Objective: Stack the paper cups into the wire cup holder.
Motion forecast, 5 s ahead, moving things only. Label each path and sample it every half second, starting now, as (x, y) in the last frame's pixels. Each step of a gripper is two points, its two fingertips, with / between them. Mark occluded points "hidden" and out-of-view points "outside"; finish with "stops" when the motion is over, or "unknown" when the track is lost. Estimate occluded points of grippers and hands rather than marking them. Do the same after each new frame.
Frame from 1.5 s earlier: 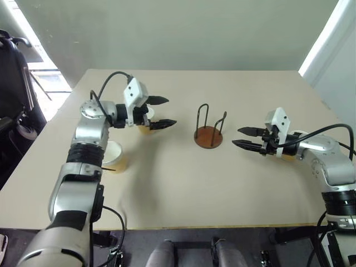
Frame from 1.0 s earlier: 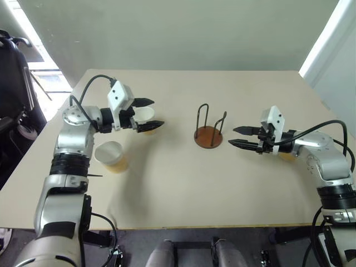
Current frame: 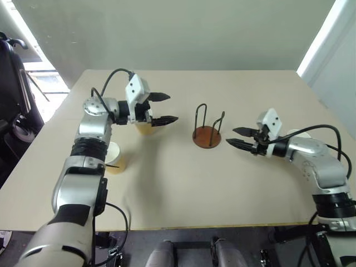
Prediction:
wire cup holder with wooden base: (209, 129) (209, 129) (209, 129) (208, 129) (206, 131) (199, 138) (192, 150) stops
left gripper: (171, 97)/(179, 118) (170, 97)/(178, 118) (169, 96)/(177, 117) (169, 96)/(177, 117) (169, 97)/(176, 118) (168, 98)/(176, 119) (166, 98)/(174, 119) (166, 98)/(174, 119) (167, 98)/(174, 120) (166, 99)/(173, 121) (165, 100)/(171, 121)
right gripper: (233, 130)/(226, 140) (221, 129)/(215, 138) (210, 127)/(205, 137) (204, 127)/(199, 135) (203, 130)/(201, 133) (197, 137)/(197, 140) (191, 150)/(190, 153) (191, 150)/(191, 154) (194, 147)/(195, 155) (205, 142)/(205, 150) (215, 138)/(216, 144)

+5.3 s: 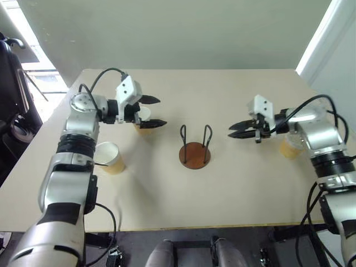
yellow and white paper cup: (142, 120) (142, 120) (142, 121) (141, 121) (142, 120) (142, 119) (156, 108) (176, 91) (198, 77) (196, 97) (193, 116)
left gripper: (161, 101)/(167, 122) (155, 106)/(157, 127) (150, 112)/(147, 131) (146, 117)/(139, 135) (145, 118)/(140, 133) (145, 119)/(142, 130) (160, 109)/(155, 122) (182, 91)/(175, 106) (204, 78)/(195, 95) (202, 96)/(191, 112) (200, 113)/(186, 129)
right gripper: (228, 129)/(228, 135) (233, 127)/(232, 134) (238, 125)/(237, 133) (241, 123)/(241, 131) (239, 118)/(239, 126) (237, 112)/(237, 121) (238, 115)/(240, 125) (244, 120)/(246, 129) (250, 125)/(253, 135) (251, 123)/(253, 133) (252, 122)/(253, 131)

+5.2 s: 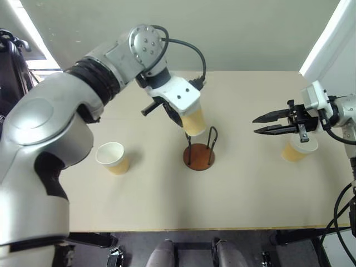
yellow and white paper cup: (191, 115) (193, 122) (199, 145) stops
left gripper: (198, 113)/(184, 128) (200, 115)/(184, 131) (208, 113)/(186, 134) (214, 96)/(201, 120) (204, 83)/(200, 110) (203, 88)/(198, 114) (200, 87)/(195, 113) (198, 87)/(193, 113) (198, 88)/(193, 114) (196, 87)/(191, 113) (186, 89)/(182, 115)
right gripper: (252, 122)/(254, 131) (252, 123)/(253, 133) (252, 125)/(254, 134) (270, 121)/(270, 129) (295, 125)/(295, 132) (298, 143)/(299, 151) (295, 144)/(297, 151) (294, 137)/(295, 147) (300, 137)/(303, 152) (305, 141)/(306, 156) (303, 143)/(303, 154)

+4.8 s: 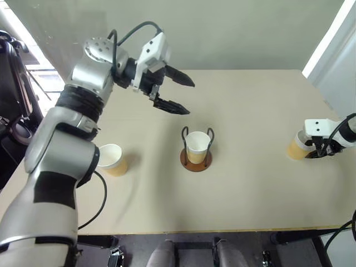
yellow and white paper cup: (304, 145) (298, 140) (261, 111) (225, 98) (206, 114) (196, 123) (195, 123) (197, 123) (200, 123) (199, 130) (196, 139)
left gripper: (195, 86)/(190, 113) (172, 93)/(169, 118) (165, 109)/(162, 131) (164, 118)/(163, 138) (168, 117)/(165, 138) (167, 130)/(160, 152) (165, 133)/(157, 155) (164, 133)/(156, 155) (165, 133)/(157, 156) (167, 134)/(158, 156) (168, 135)/(160, 157)
right gripper: (304, 144)/(305, 157) (301, 141)/(300, 149) (267, 116)/(265, 124) (233, 104)/(231, 112) (215, 119)/(213, 127) (204, 127)/(203, 136) (204, 128)/(202, 137) (206, 127)/(204, 135) (208, 128)/(207, 136) (205, 130)/(207, 139) (200, 132)/(207, 142)

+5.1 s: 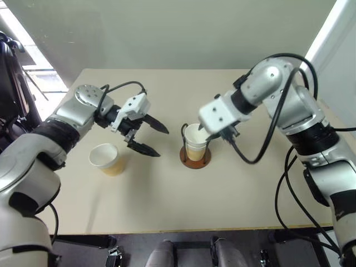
yellow and white paper cup: (106, 160) (103, 161) (102, 161) (102, 161) (102, 161) (113, 155) (132, 125) (146, 103) (170, 93) (196, 92) (194, 109)
left gripper: (169, 133)/(161, 156) (140, 133)/(128, 158) (117, 147)/(99, 172) (106, 154)/(83, 177) (105, 157)/(84, 179) (123, 155)/(114, 170) (139, 127)/(137, 140) (152, 106)/(151, 119) (175, 95)/(172, 109) (199, 94)/(196, 110) (197, 110)/(191, 126)
right gripper: (199, 130)/(206, 140) (222, 102)/(224, 115) (236, 92)/(236, 104) (238, 93)/(239, 105) (238, 94)/(239, 106) (239, 104)/(240, 116) (248, 110)/(249, 121) (249, 111)/(251, 123) (255, 112)/(257, 123) (256, 115)/(259, 126) (256, 117)/(260, 129)

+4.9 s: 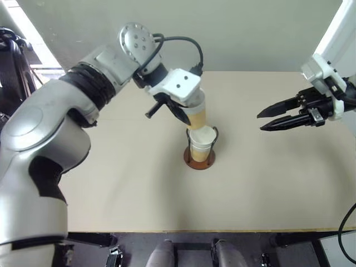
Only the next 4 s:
yellow and white paper cup: (193, 108) (196, 112) (200, 116) (203, 126) (205, 137) (203, 137) stops
left gripper: (197, 110)/(191, 125) (200, 113)/(194, 129) (203, 116)/(196, 132) (210, 117)/(197, 137) (224, 96)/(211, 123) (190, 92)/(193, 111) (163, 93)/(179, 105) (165, 105)/(181, 114) (163, 106)/(179, 116)
right gripper: (256, 117)/(260, 129) (256, 119)/(260, 131) (257, 122)/(260, 133) (257, 123)/(260, 135) (255, 117)/(256, 128) (250, 112)/(247, 119) (247, 108)/(240, 112) (248, 112)/(241, 116) (248, 118)/(241, 122)

